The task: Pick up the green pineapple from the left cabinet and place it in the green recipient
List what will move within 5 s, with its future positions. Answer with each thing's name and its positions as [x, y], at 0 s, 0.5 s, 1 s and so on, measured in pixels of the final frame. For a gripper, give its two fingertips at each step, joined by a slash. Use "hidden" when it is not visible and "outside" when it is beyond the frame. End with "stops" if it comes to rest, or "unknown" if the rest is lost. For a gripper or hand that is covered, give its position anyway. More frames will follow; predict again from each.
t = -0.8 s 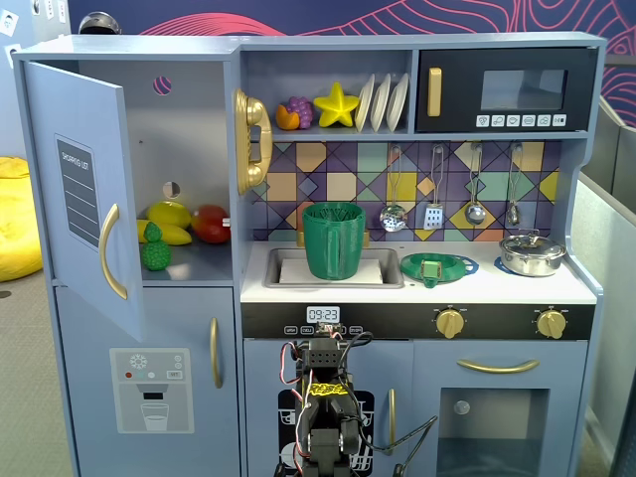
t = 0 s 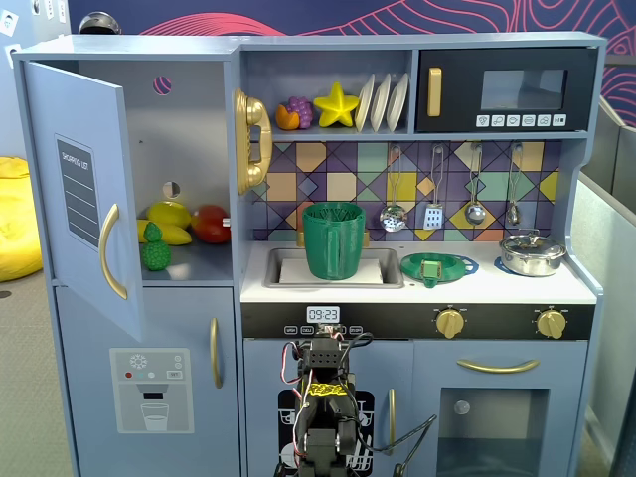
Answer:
green toy pineapple: [155, 248] [155, 248] [155, 248] [155, 248] [155, 248] [155, 248] [155, 248] [163, 247] [190, 240] [264, 216] hidden
gripper: [338, 420]/[338, 420] [268, 347]/[267, 347] [215, 275]/[204, 279] [203, 247]/[182, 254] [192, 233]/[168, 239] [185, 231]/[156, 239] [174, 231]/[146, 240] [166, 229]/[155, 233] [171, 222]/[163, 229] [293, 199]/[283, 202] [334, 158]/[325, 160]

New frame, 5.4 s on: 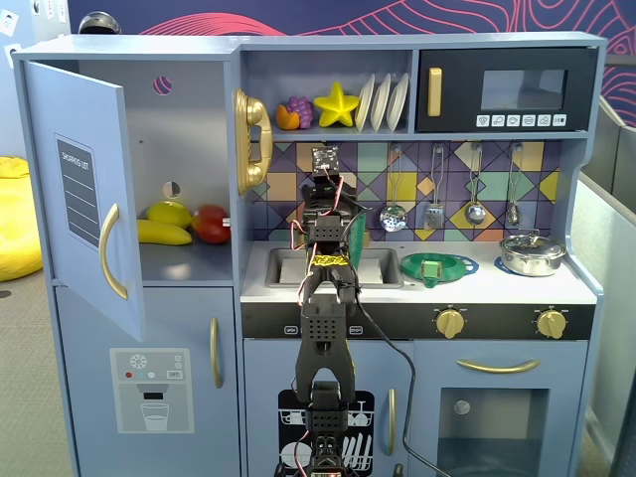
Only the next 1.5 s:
gripper: [340, 163]/[317, 166] [336, 171]/[309, 174] [346, 326]/[323, 327] [342, 413]/[332, 412]

